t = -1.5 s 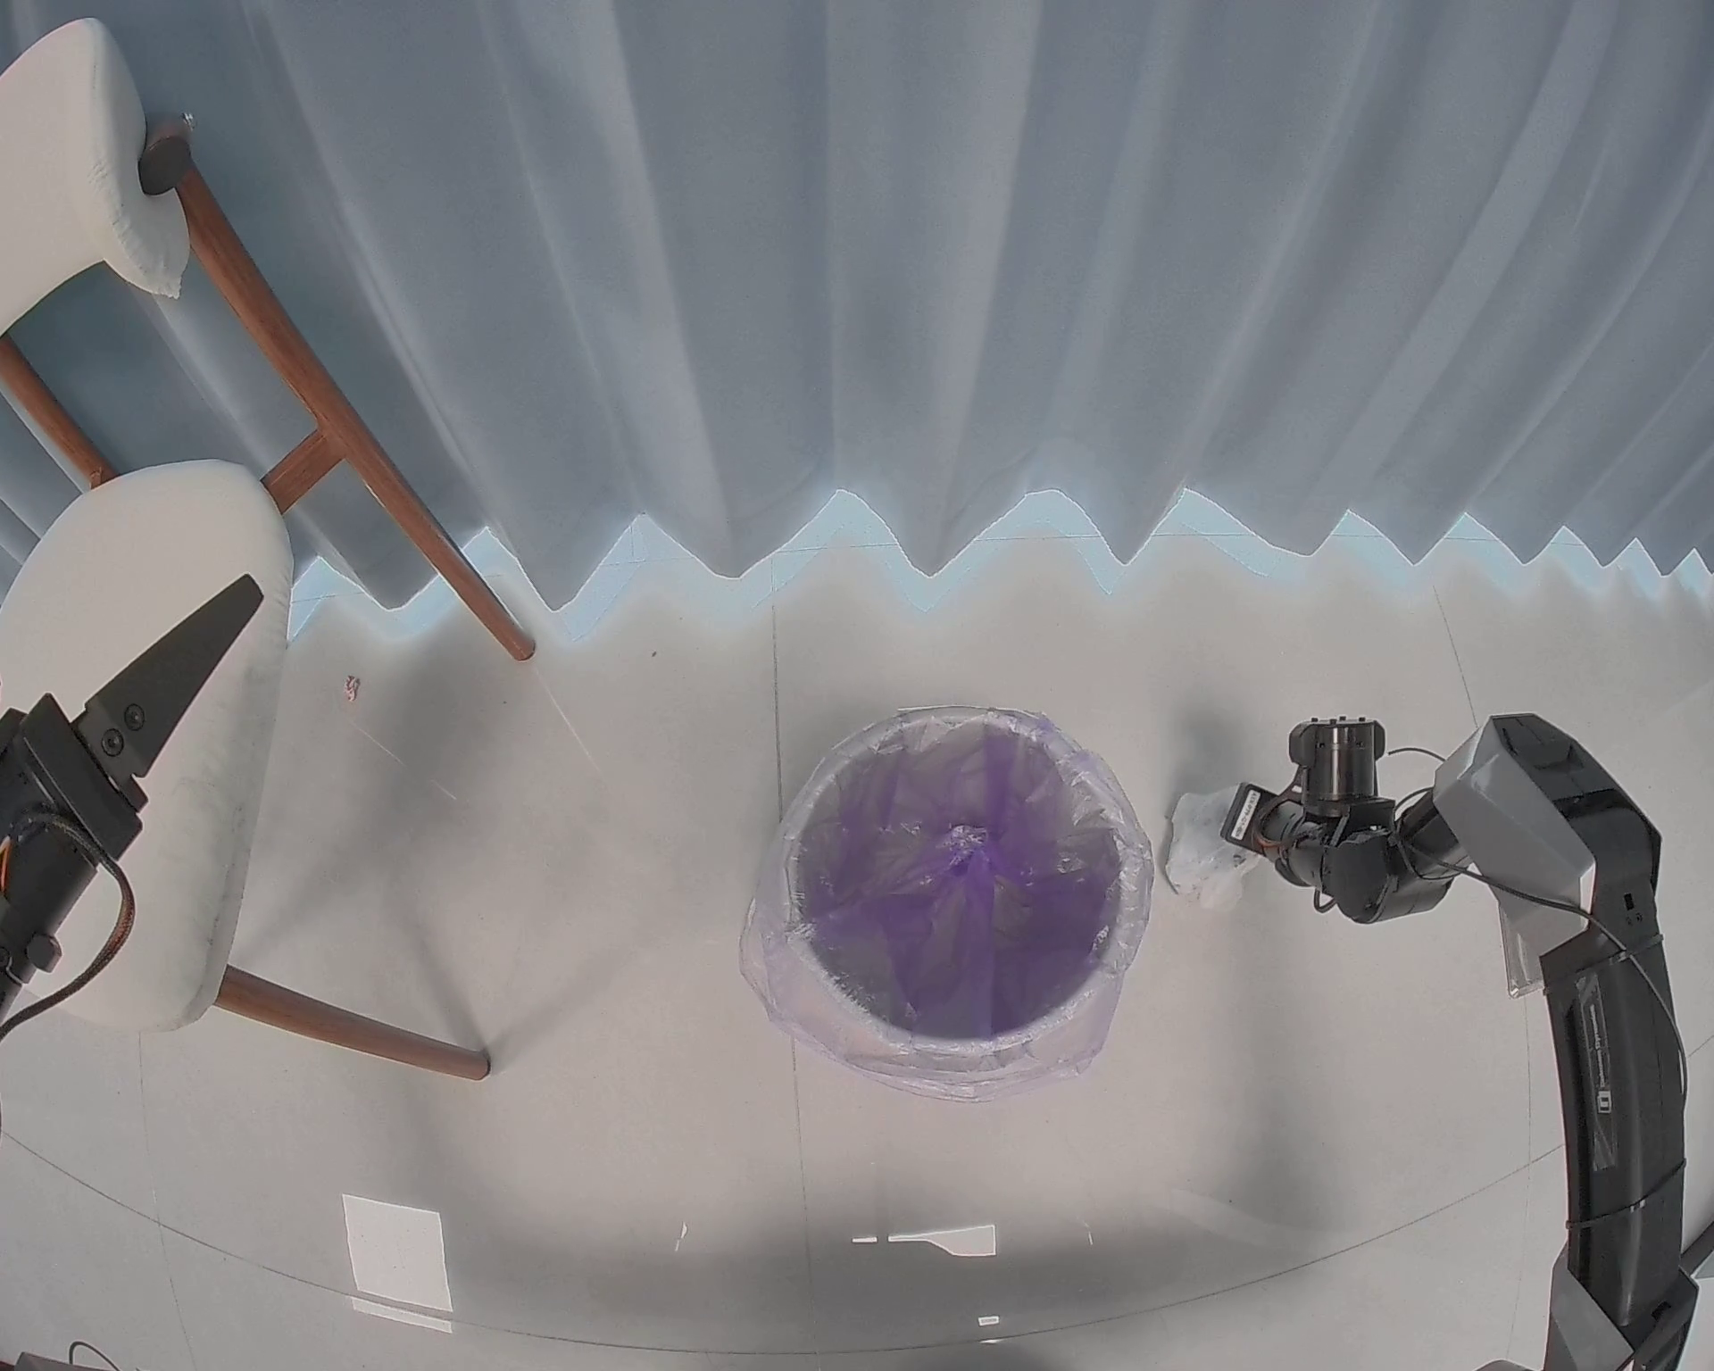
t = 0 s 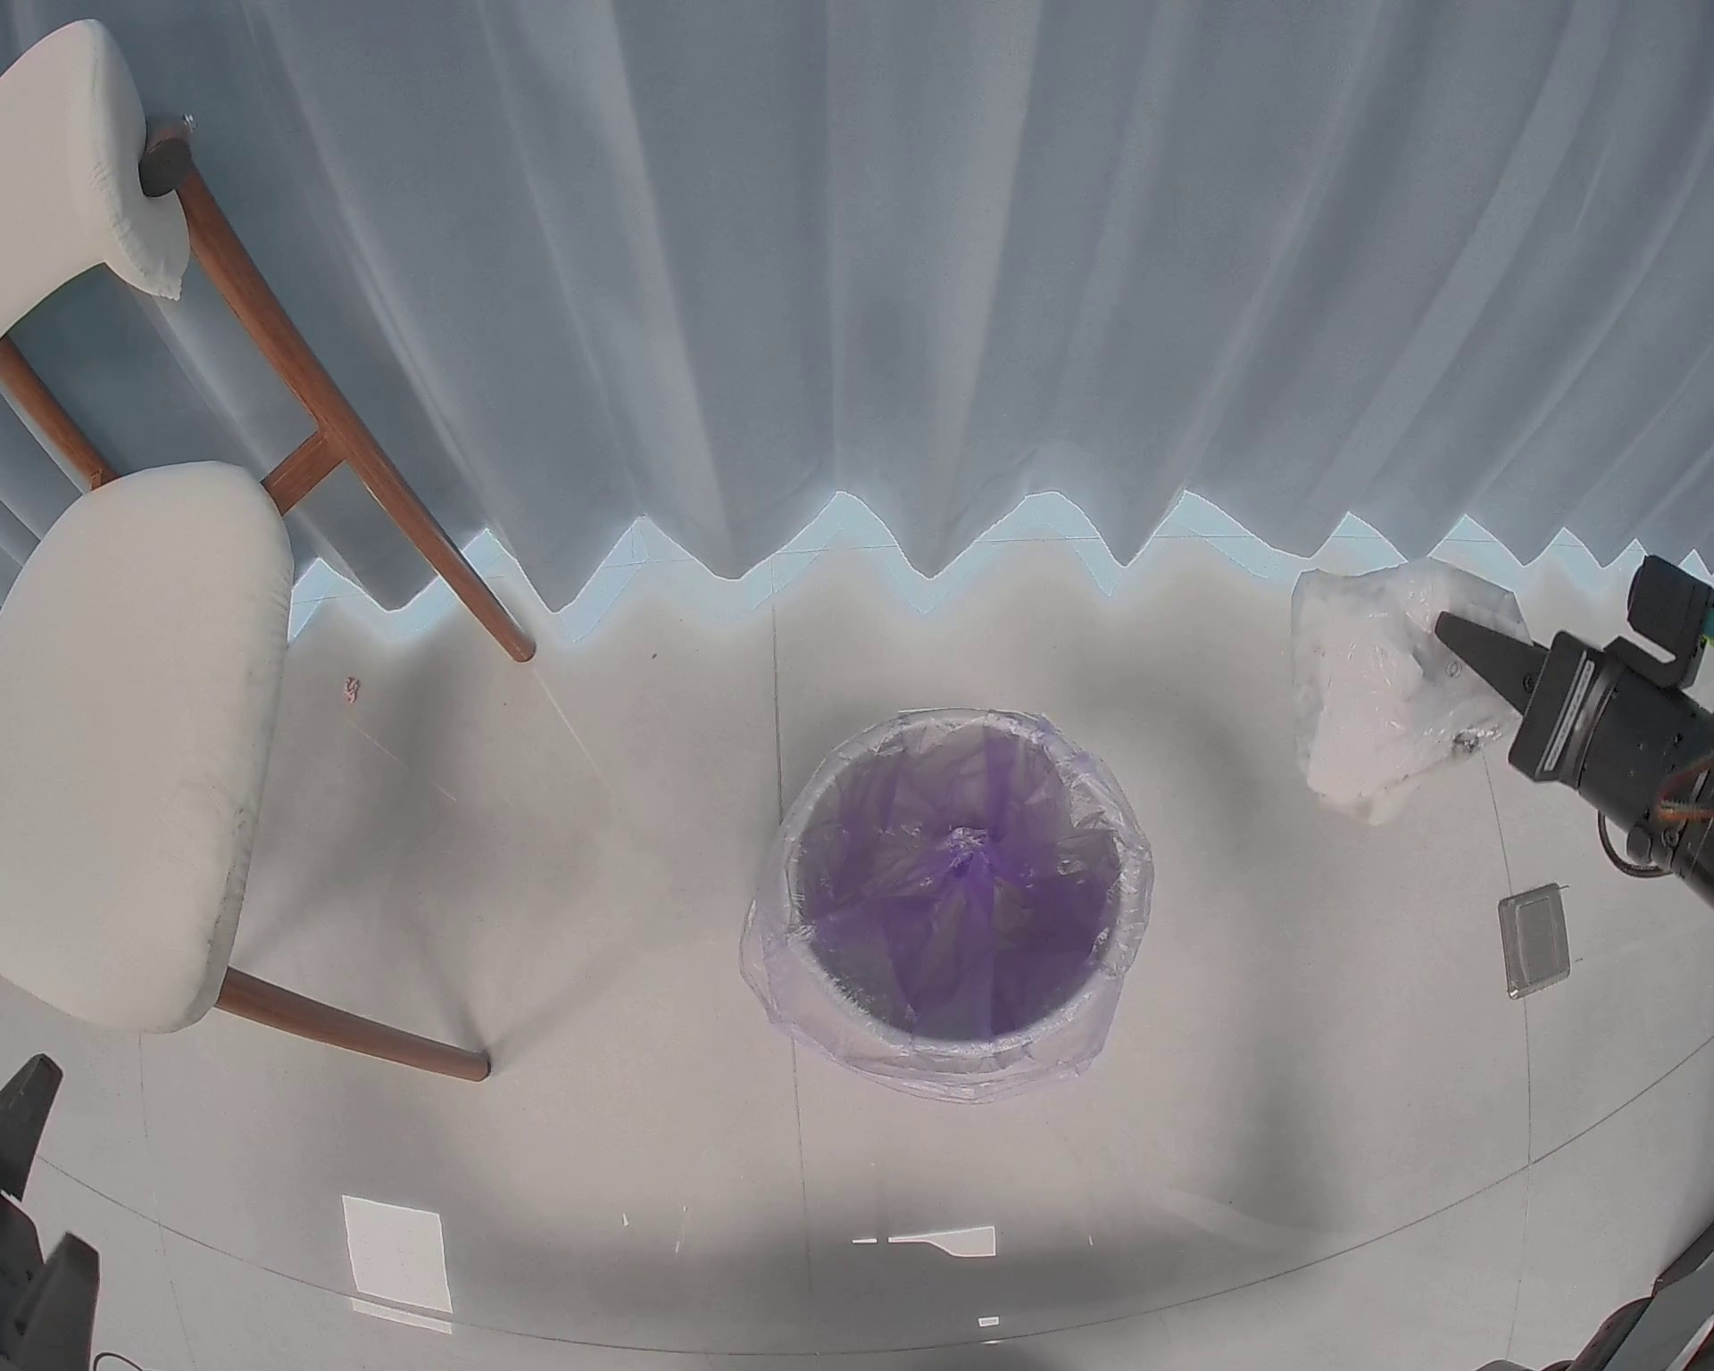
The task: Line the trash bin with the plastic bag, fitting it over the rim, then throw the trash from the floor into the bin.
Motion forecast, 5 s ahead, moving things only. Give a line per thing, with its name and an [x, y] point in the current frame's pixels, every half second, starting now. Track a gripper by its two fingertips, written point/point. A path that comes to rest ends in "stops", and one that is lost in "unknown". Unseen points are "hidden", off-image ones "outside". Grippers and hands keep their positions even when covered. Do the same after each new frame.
crumpled white plastic trash: [1403, 685] [1307, 742] [1214, 795] [1136, 835] [1023, 862] [953, 865] [956, 857] [951, 870] [951, 886] stops
robot's left gripper: [46, 1063]/[75, 1241] [65, 1097]/[170, 1185] [130, 1170]/[256, 1256] [147, 1179]/[276, 1276] [113, 1169]/[243, 1250] stops
robot's right gripper: [1441, 638]/[1449, 640] [1354, 711]/[1364, 708] [1244, 746]/[1255, 742] [1164, 793]/[1175, 787] [1044, 821]/[1055, 815] [971, 827]/[981, 822] [974, 823]/[984, 818] [949, 839]/[988, 823] [938, 820]/[1057, 771] [1164, 765]/[1294, 714] [1496, 875]/[1601, 830]

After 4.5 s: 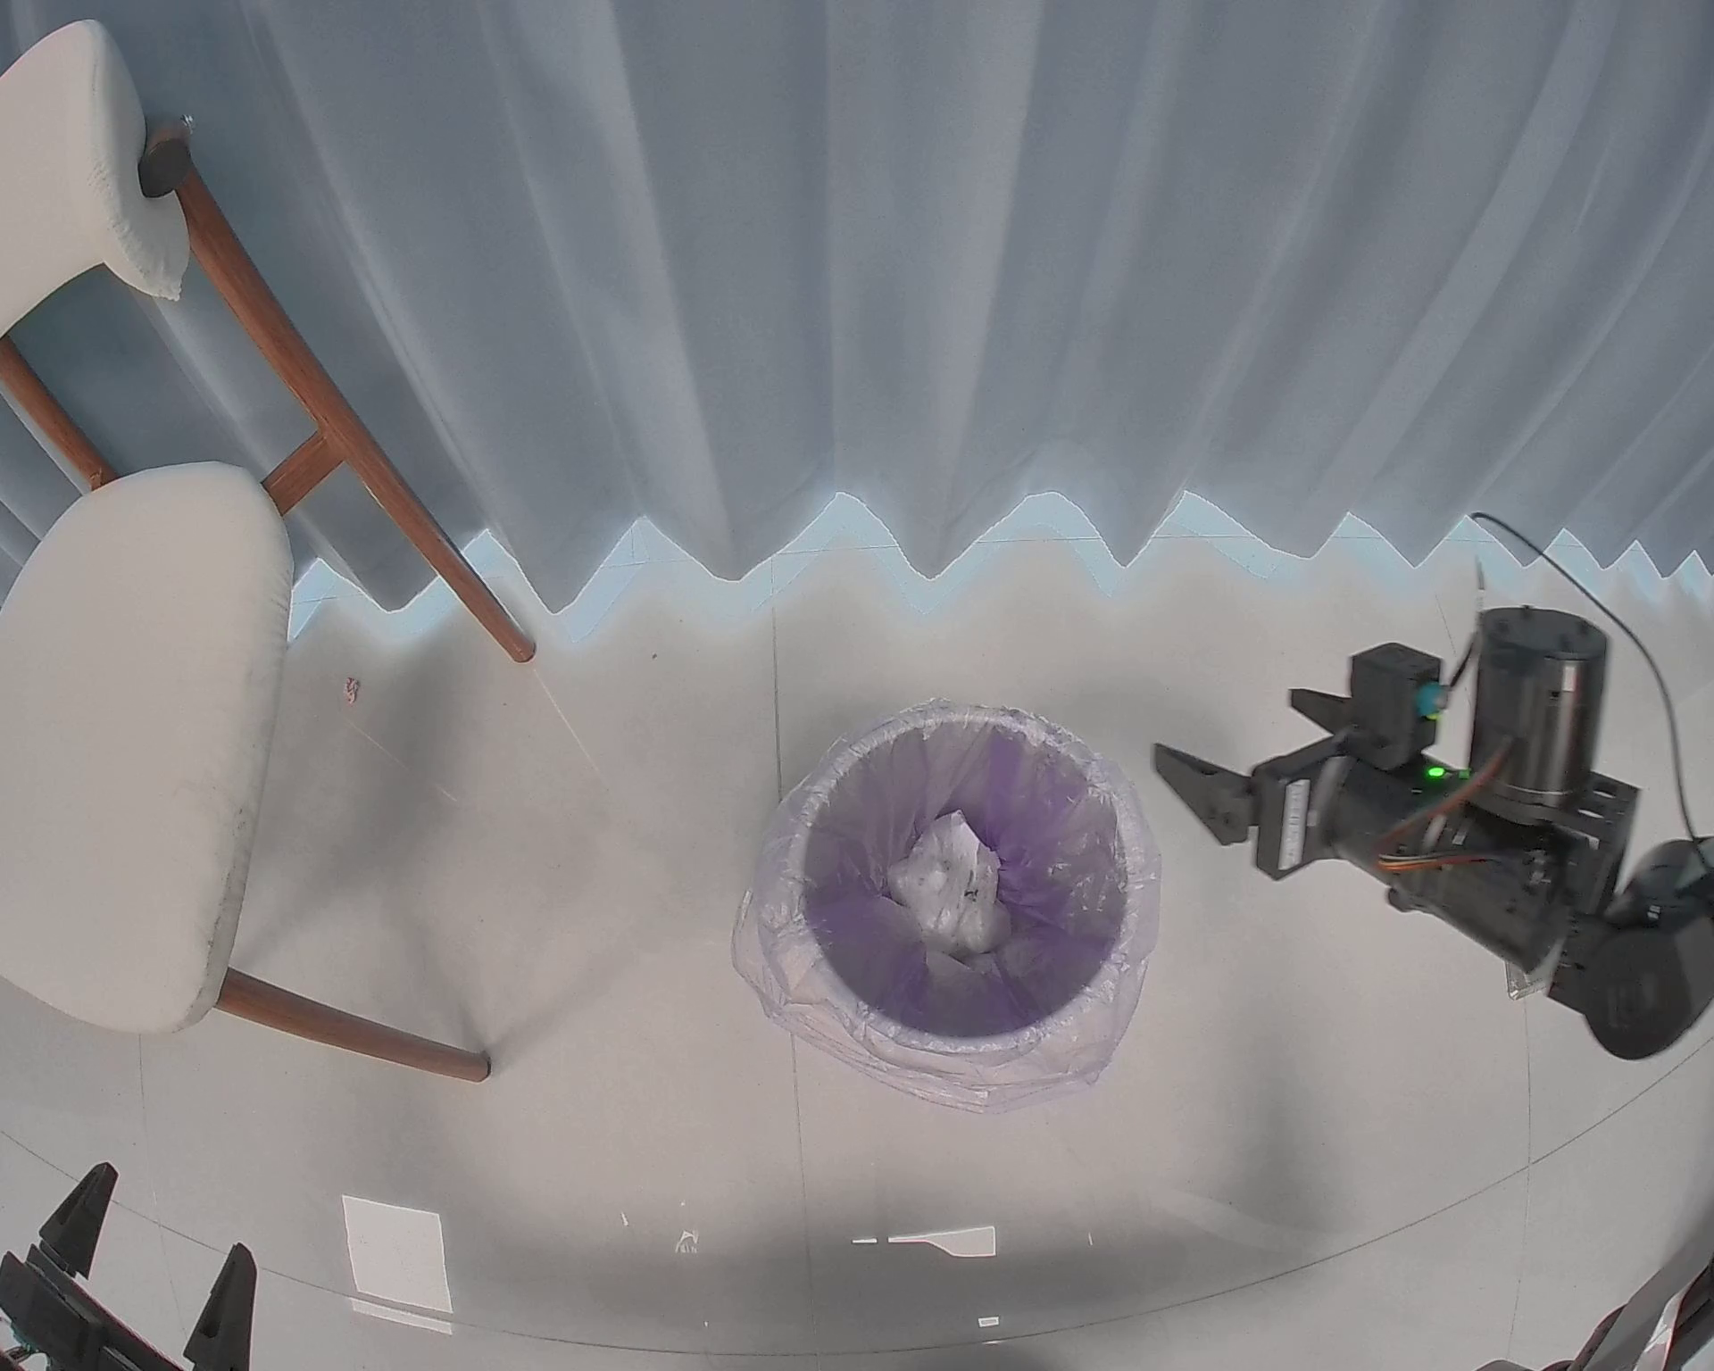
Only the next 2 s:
robot's right gripper: [1164, 765]/[1294, 714] [1496, 875]/[1601, 830] [1557, 1091]/[1656, 1022] [1583, 1176]/[1675, 1095] [1595, 1174]/[1683, 1094]

